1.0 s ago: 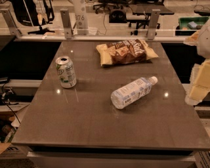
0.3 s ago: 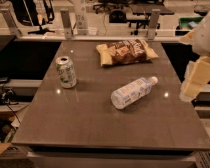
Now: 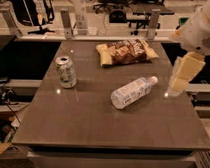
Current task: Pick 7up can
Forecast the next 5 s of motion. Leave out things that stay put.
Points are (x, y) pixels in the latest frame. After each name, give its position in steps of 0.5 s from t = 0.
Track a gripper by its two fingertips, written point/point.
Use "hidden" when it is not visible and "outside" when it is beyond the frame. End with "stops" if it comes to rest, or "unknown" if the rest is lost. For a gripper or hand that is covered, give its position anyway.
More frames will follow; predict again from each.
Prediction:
robot gripper: (172, 94)/(169, 38) (150, 87)/(151, 35) (126, 85)/(135, 38) (105, 85)/(121, 43) (88, 86)/(106, 48) (76, 87)/(94, 51) (66, 87)/(84, 53) (61, 86)/(78, 54) (56, 85)/(74, 55) (58, 80)/(74, 57) (59, 75)/(73, 59)

